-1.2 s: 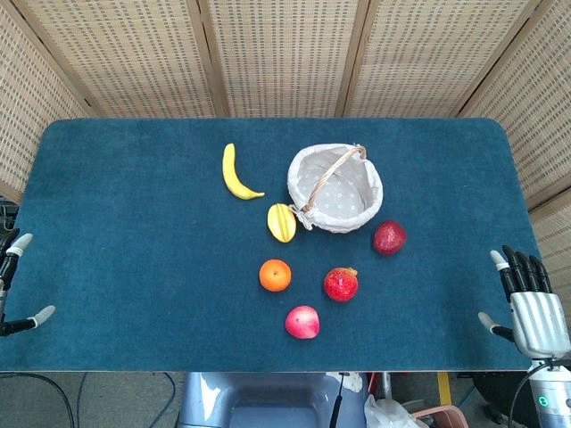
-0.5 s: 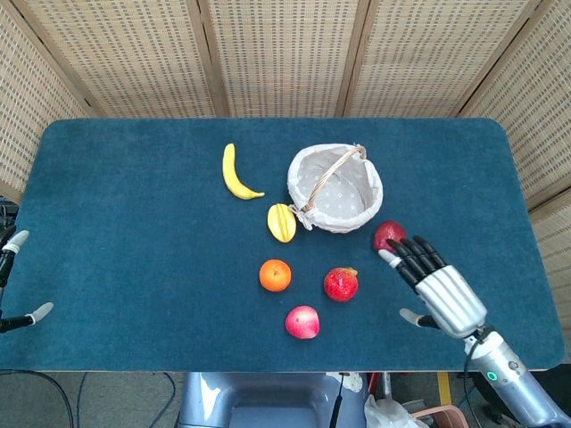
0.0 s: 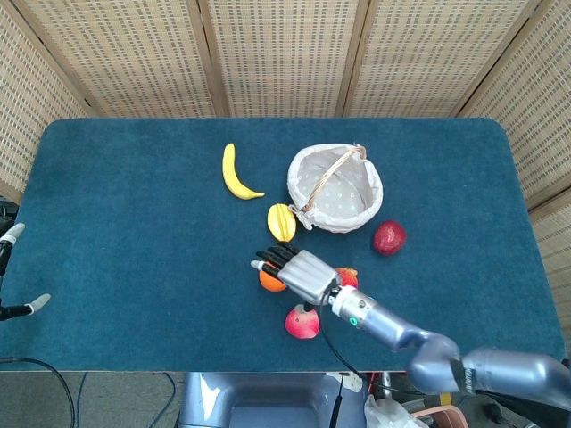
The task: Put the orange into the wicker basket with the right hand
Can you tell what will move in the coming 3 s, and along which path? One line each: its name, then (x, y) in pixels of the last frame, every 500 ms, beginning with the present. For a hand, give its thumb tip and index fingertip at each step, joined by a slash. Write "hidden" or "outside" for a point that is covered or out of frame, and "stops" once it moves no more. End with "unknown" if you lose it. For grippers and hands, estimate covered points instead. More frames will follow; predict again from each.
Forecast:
orange: (275, 276) (275, 276) (270, 274) (296, 243) (330, 210) (332, 195) (322, 196)
right robot hand: (299, 309)/(253, 263) (273, 300)/(236, 262) (273, 295)/(244, 265) (296, 263)/(276, 230) (327, 230)/(316, 194) (334, 217)/(327, 175) (344, 224)/(340, 175)

